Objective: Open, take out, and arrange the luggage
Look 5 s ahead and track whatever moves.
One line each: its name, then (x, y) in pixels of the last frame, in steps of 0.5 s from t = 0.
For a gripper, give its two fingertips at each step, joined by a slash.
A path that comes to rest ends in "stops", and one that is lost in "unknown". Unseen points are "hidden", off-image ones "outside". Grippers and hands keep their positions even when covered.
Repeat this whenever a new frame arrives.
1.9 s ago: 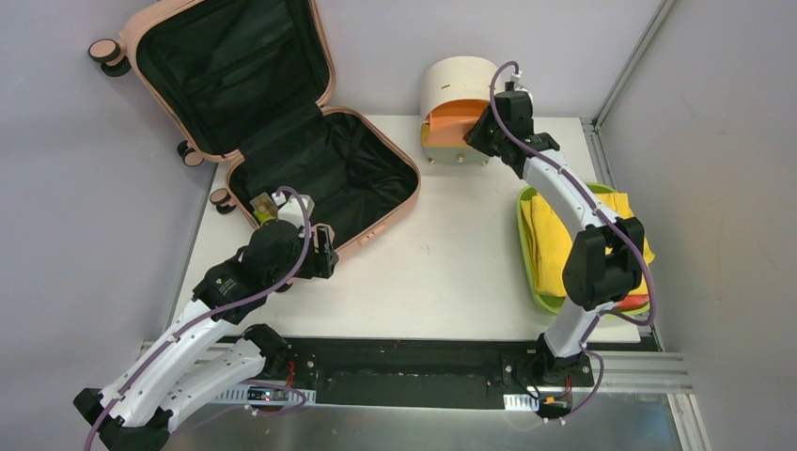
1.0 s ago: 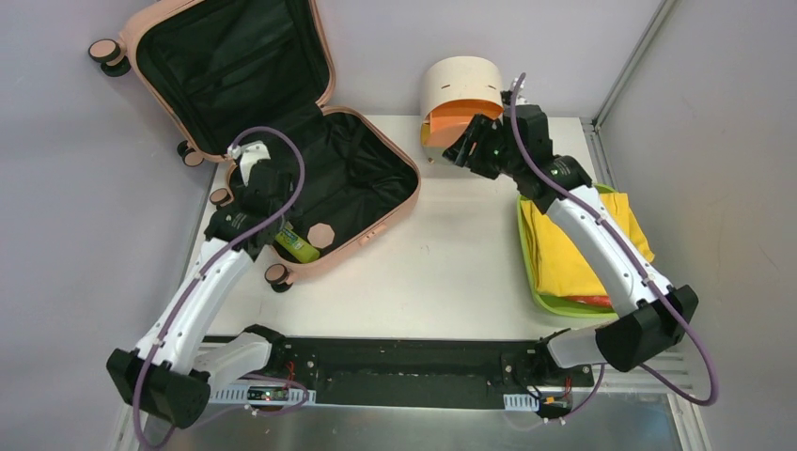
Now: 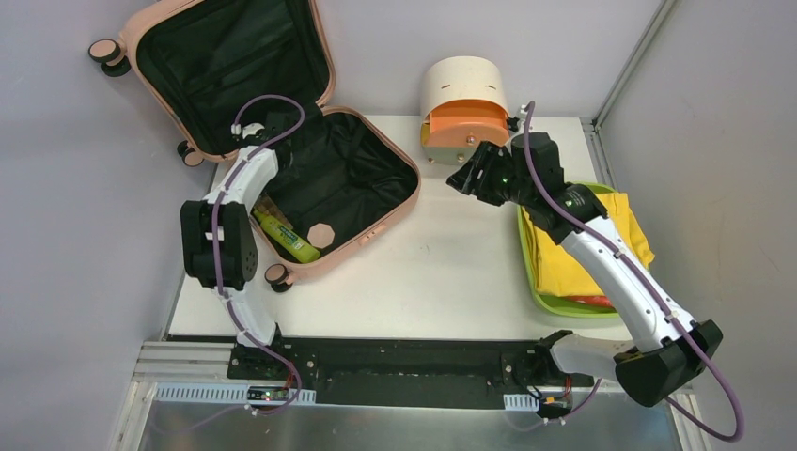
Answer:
brown rectangular makeup palette: (273, 214) (273, 214) (274, 213) (279, 205) (297, 194) (328, 193) (339, 200) (340, 204) (348, 195) (396, 161) (477, 110)
robot's left gripper: (257, 195)/(278, 184) (251, 207)/(272, 194) (261, 208)/(277, 197) (264, 202)/(280, 193) (277, 176)/(294, 165) (320, 172)/(337, 163) (326, 180)/(342, 171) (326, 185)/(342, 176) (325, 191)/(342, 182) (309, 197)/(342, 188) (294, 233)/(330, 228)
robot's right gripper: (449, 180)/(466, 186) (451, 180)/(468, 185) (454, 180)/(471, 185) (456, 182)/(472, 188) (438, 175)/(452, 182) (369, 192)/(386, 196) (351, 202)/(366, 204) (344, 207)/(359, 208) (341, 218)/(342, 218) (399, 177)/(400, 178) (477, 116)/(477, 118)

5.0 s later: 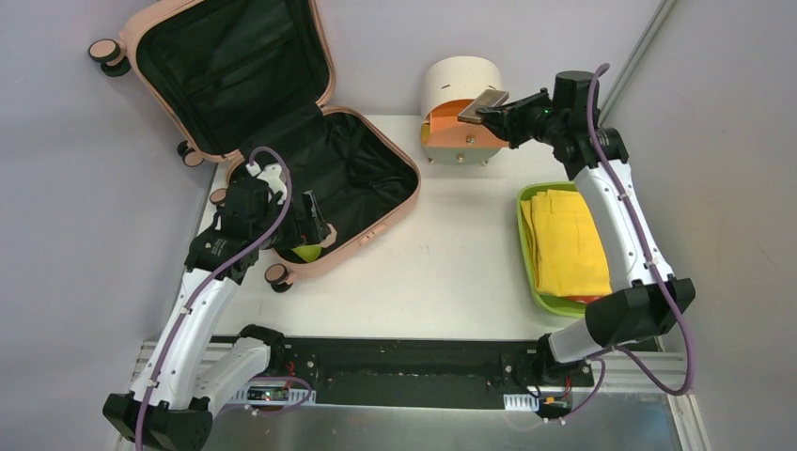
brown rectangular makeup palette: (483, 106) (471, 119) (472, 116) (476, 116) (479, 117) hidden hidden hidden hidden hidden hidden
orange drawer: (468, 128) (468, 128) (468, 128) (468, 128) (468, 128) (468, 127) (467, 124) (467, 120) (466, 117) stops
robot's right gripper: (478, 116)/(478, 117) (470, 119)/(470, 121) (471, 113)/(471, 116) (477, 106)/(477, 120) (486, 112)/(488, 122) (483, 135)/(485, 140) (487, 137)/(489, 140) (486, 121)/(488, 123) (481, 118)/(483, 121) (481, 113)/(485, 116) (475, 138)/(483, 149)

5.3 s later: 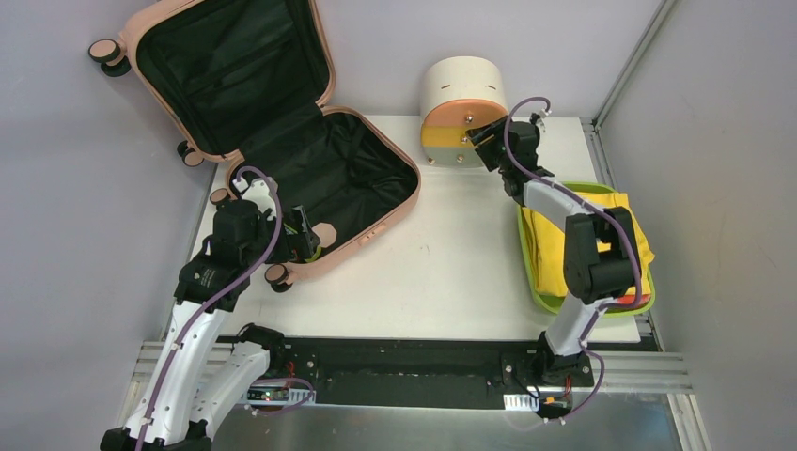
yellow-green bottle: (289, 238) (289, 238) (289, 238) (289, 238) (289, 238) (289, 238) (289, 238) (289, 238) (289, 238) (293, 237) (304, 225)
robot's left gripper: (281, 241)/(318, 238) (282, 241)/(319, 238) (282, 242)/(319, 239) (282, 242)/(320, 239) (278, 243)/(317, 239) (280, 244)/(315, 240) (279, 227)/(317, 228) (295, 216)/(328, 222) (271, 225)/(301, 218) (280, 243)/(296, 232) (295, 222)/(308, 213)
robot's right gripper: (468, 132)/(477, 147) (463, 126)/(470, 141) (461, 127)/(467, 140) (460, 136)/(462, 140) (460, 144)/(463, 148) (461, 159)/(464, 165) (452, 166)/(470, 186) (475, 175)/(501, 196) (474, 200)/(499, 217) (477, 204)/(502, 221) (481, 187)/(501, 208)

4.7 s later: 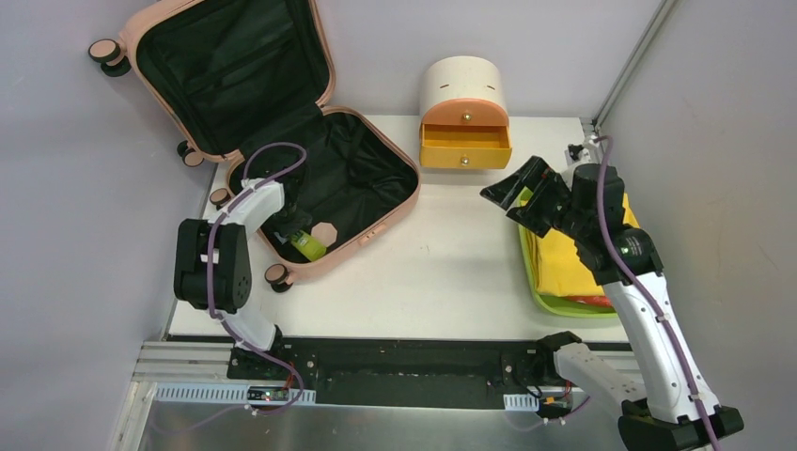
yellow-green bottle: (295, 237) (310, 217) (360, 234) (369, 242) (391, 226) (441, 171) (465, 141) (471, 130) (463, 136) (455, 138) (455, 140)
robot's left gripper: (289, 241)/(300, 232) (301, 209)/(316, 201) (358, 231)/(374, 233) (375, 236)/(389, 243) (373, 240)/(391, 251) (345, 240)/(378, 260) (318, 249)/(353, 269) (313, 253)/(347, 274) stops
robot's right gripper: (483, 192)/(508, 211) (460, 202)/(479, 219) (427, 188)/(442, 202) (393, 196)/(409, 210) (396, 204)/(400, 208) (480, 148)/(482, 153) (517, 128)/(518, 133) (512, 114)/(513, 120) (493, 122)/(495, 138) (511, 122)/(517, 143) (501, 164)/(502, 166)

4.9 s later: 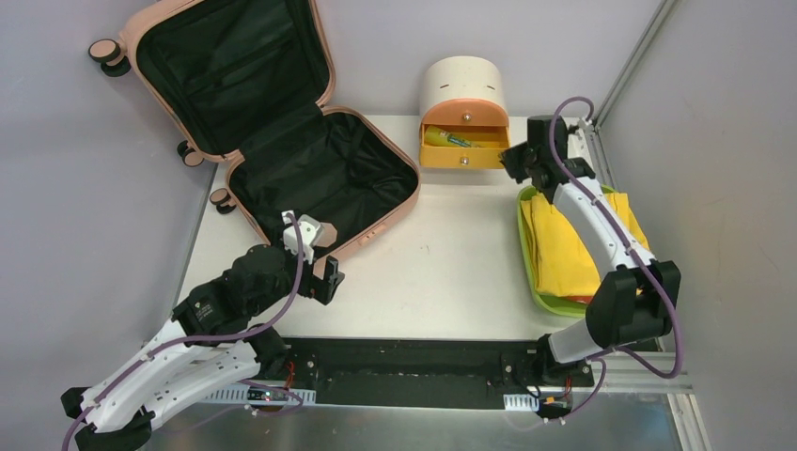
orange drawer: (464, 110) (464, 110) (466, 107) (464, 103) (460, 97) stops
yellow drawer: (464, 147) (464, 147) (466, 141) (464, 135) (459, 127) (458, 119) stops
robot's right gripper: (503, 155)/(504, 159) (488, 163)/(488, 164) (482, 150)/(482, 151) (474, 140)/(474, 141) (468, 131)/(468, 132) (466, 118)/(465, 120) (467, 111)/(466, 119) (469, 141)/(468, 151) (459, 137)/(459, 148) (455, 140)/(455, 143) (458, 158)/(458, 161)

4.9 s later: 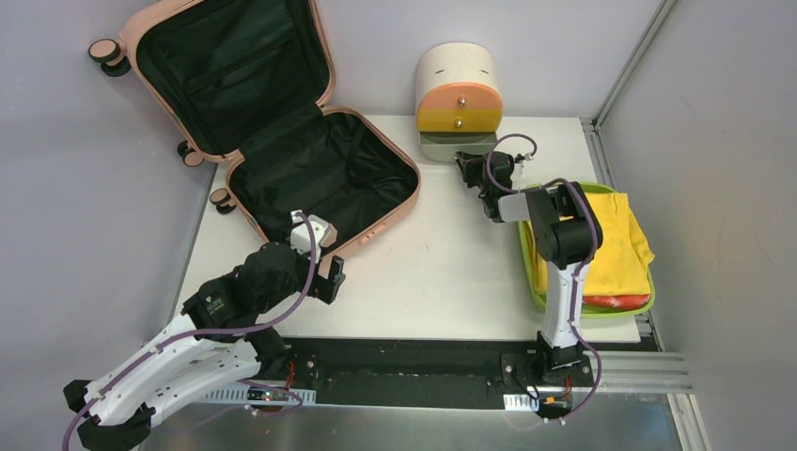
pink octagonal compact: (323, 234) (323, 234) (323, 234) (323, 234) (324, 234) (323, 231) (324, 221) (342, 221) (355, 226) (382, 205) (437, 165)
robot's left gripper: (309, 253)/(344, 274) (295, 250)/(331, 266) (275, 225)/(315, 233) (298, 219)/(334, 225) (312, 231)/(343, 236) (315, 229)/(337, 233) (309, 217)/(331, 221) (332, 208)/(351, 217) (343, 217)/(360, 231) (335, 215)/(363, 237) (311, 236)/(342, 257)
robot's right gripper: (458, 155)/(458, 158) (456, 163)/(457, 173) (448, 167)/(456, 187) (432, 187)/(447, 204) (435, 192)/(452, 208) (434, 193)/(451, 210) (429, 197)/(447, 214) (386, 179)/(405, 199) (350, 210)/(365, 224) (370, 208)/(376, 215) (457, 154)/(459, 164)

